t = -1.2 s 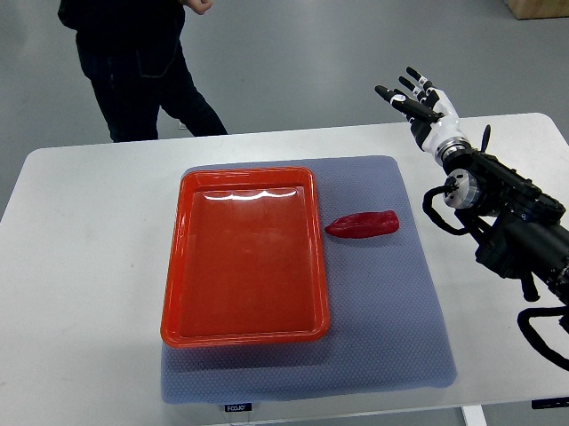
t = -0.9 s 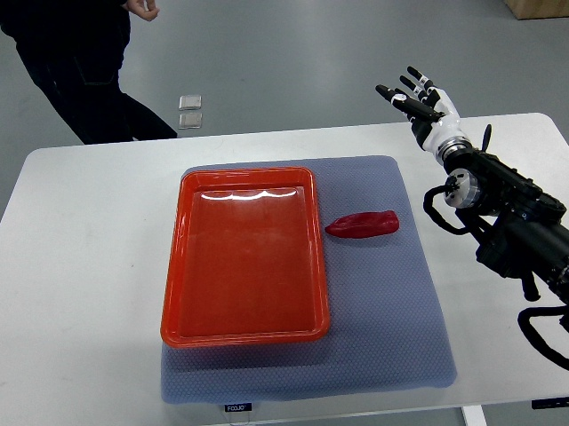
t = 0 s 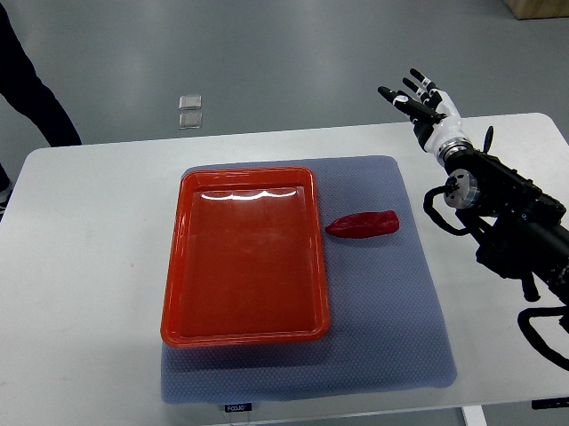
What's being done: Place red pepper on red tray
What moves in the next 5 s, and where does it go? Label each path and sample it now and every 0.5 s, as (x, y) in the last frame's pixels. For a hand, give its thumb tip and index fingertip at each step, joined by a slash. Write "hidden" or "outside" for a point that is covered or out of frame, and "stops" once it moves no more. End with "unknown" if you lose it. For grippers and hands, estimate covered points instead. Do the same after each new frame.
red pepper: (364, 225) (364, 225) (364, 225) (364, 225) (364, 225) (364, 225) (364, 225) (364, 227) (367, 209) (345, 186) (273, 183)
white and black robot hand: (398, 99)/(380, 90) (400, 101)/(382, 92) (366, 126)/(382, 72) (370, 163)/(366, 112) (373, 201)/(350, 153) (376, 238)/(333, 193) (372, 244)/(336, 209) (372, 241)/(344, 220) (375, 221)/(350, 203) (354, 199)/(329, 180) (285, 196)/(257, 176)

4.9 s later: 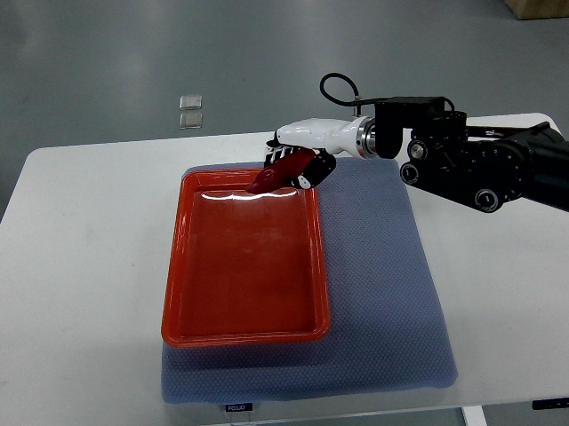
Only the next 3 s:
red pepper: (282, 170) (238, 231) (239, 242) (241, 249) (242, 251) stops
white and black robot hand: (293, 184)/(266, 164) (249, 243)/(221, 224) (254, 257)/(214, 221) (280, 242)/(236, 199) (335, 181)/(302, 150) (391, 120)/(367, 101) (425, 83)/(406, 71)

